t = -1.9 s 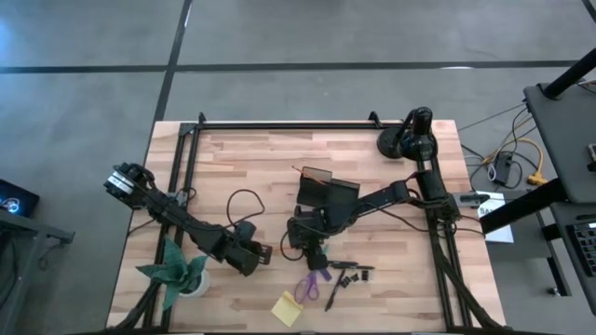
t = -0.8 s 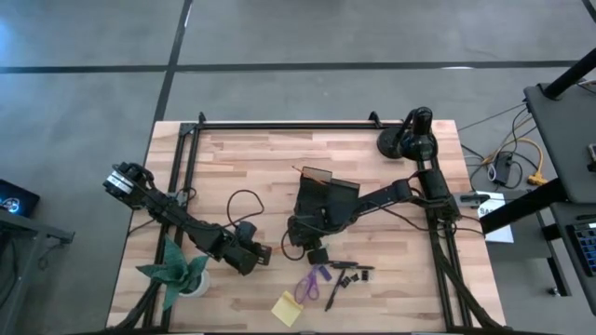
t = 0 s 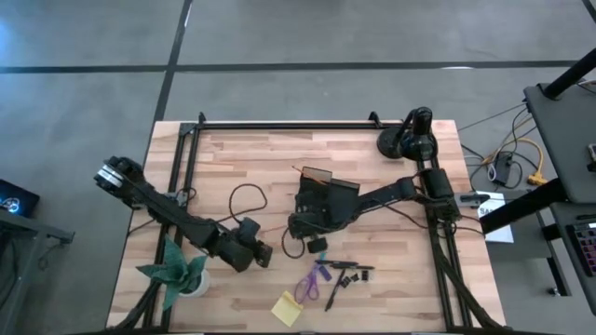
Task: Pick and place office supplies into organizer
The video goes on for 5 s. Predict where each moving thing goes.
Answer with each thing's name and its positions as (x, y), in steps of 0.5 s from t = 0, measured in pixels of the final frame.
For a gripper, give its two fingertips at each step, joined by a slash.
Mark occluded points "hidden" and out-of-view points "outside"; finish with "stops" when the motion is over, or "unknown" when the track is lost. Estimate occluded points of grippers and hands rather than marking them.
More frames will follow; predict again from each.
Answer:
orange pencil: (285, 226) (307, 196) (324, 183) (328, 184) (329, 185) (328, 185) hidden hidden (319, 186) stops
robot's left gripper: (270, 249)/(271, 249) (262, 210)/(263, 210) (256, 202)/(257, 203) (260, 208)/(261, 209) (261, 209)/(261, 209) (260, 210)/(261, 211) (261, 211)/(261, 212) (262, 220)/(263, 221) (266, 232)/(267, 233) (270, 240)/(271, 240) (269, 239)/(269, 240)
robot's right gripper: (301, 224)/(301, 223) (321, 175)/(321, 174) (353, 155)/(353, 154) (355, 160)/(354, 160) (354, 167)/(353, 166) (341, 176)/(340, 176) (327, 185)/(325, 182) (335, 226)/(331, 217) (338, 269)/(336, 260) (329, 263)/(330, 255) (326, 266)/(327, 257)

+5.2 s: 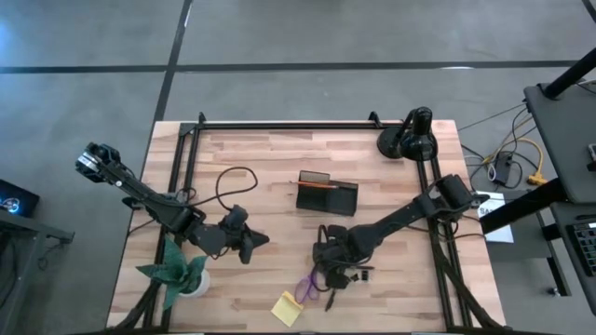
black pen: hidden hidden (325, 246) (308, 179) hidden hidden hidden (315, 185) stops
robot's right gripper: (327, 265)/(327, 257) (328, 262)/(329, 256) (323, 255)/(323, 254) (305, 170)/(305, 169) (290, 166)/(290, 165) (299, 167)/(300, 167) (305, 175)/(308, 172) (315, 203)/(318, 195) (359, 256)/(360, 246) (364, 272)/(364, 263) (357, 276)/(358, 266)

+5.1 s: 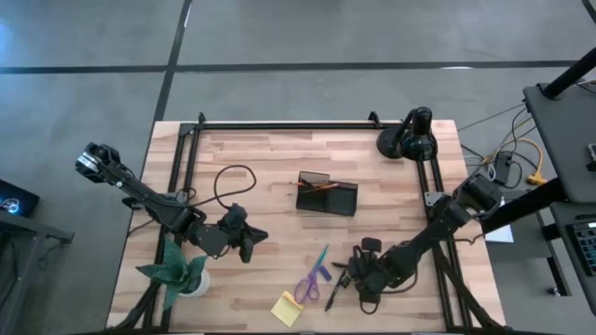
black pen: (353, 266) (352, 265) (351, 264) (344, 253) (331, 237) (310, 181) (304, 163) (302, 171) (307, 176) (314, 183) (320, 189)
robot's right gripper: (357, 275)/(358, 266) (344, 264)/(344, 255) (343, 266)/(344, 258) (344, 263)/(344, 261) (325, 233)/(325, 233) (303, 170)/(303, 170) (301, 157)/(302, 156) (293, 167)/(293, 166) (308, 175)/(312, 171) (337, 224)/(340, 214) (354, 273)/(354, 262)

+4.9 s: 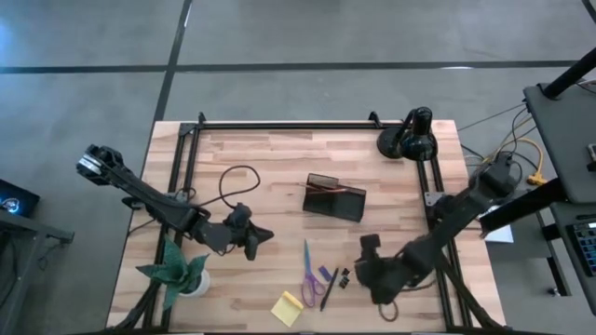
black binder clip: (346, 272) hidden hidden hidden hidden hidden hidden (320, 203) stops
robot's right gripper: (357, 273)/(355, 262) (347, 276)/(348, 265) (346, 271)/(346, 267) (327, 237)/(327, 237) (318, 209)/(318, 209) (318, 204)/(318, 201) (338, 230)/(337, 216) (368, 286)/(370, 271) (379, 293)/(374, 278) (374, 287)/(370, 276) (369, 282)/(368, 281)

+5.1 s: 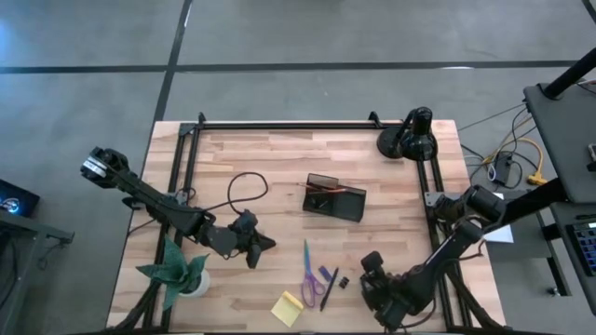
black binder clip: (366, 280) hidden hidden hidden (321, 204) stops
robot's right gripper: (367, 280)/(367, 279) (338, 244)/(338, 244) (316, 199)/(316, 199) (312, 198)/(312, 195) (341, 253)/(337, 243) (350, 289)/(342, 280) (344, 281)/(337, 271) (345, 274)/(339, 265) (344, 271)/(342, 269) (343, 272)/(340, 267) (341, 276)/(336, 268)

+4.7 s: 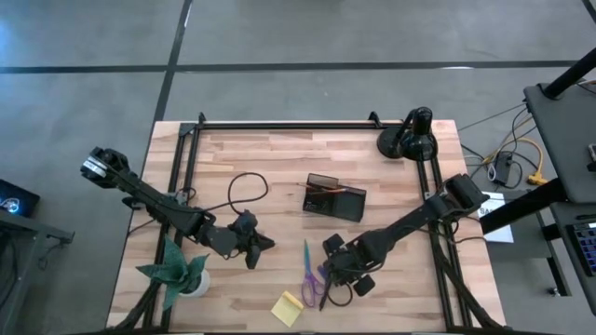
robot's right gripper: (342, 274)/(337, 267) (339, 276)/(335, 271) (338, 274)/(338, 273) (325, 244)/(325, 244) (319, 205)/(319, 205) (330, 207)/(330, 207) (344, 249)/(338, 240) (348, 291)/(338, 286) (344, 300)/(334, 296) (338, 292)/(332, 289) (336, 288)/(335, 287)

